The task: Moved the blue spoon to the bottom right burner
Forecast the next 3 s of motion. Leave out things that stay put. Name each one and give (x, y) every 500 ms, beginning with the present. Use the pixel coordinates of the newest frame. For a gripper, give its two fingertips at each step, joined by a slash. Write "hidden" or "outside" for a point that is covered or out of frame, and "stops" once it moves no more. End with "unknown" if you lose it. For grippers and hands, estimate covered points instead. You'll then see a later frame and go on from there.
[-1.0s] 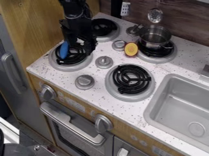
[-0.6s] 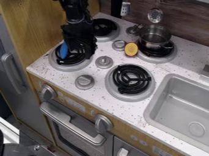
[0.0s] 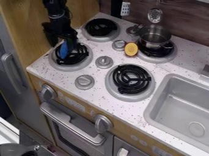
blue-handled spoon: (66, 45) (67, 45) (68, 46) (86, 51) (114, 60) (127, 77) (131, 82)
black robot gripper: (53, 47)/(72, 52) (55, 57)/(72, 63) (60, 58)/(69, 61) (76, 63)/(85, 68) (100, 72)/(109, 78) (113, 88)/(122, 94) (112, 91)/(126, 102)

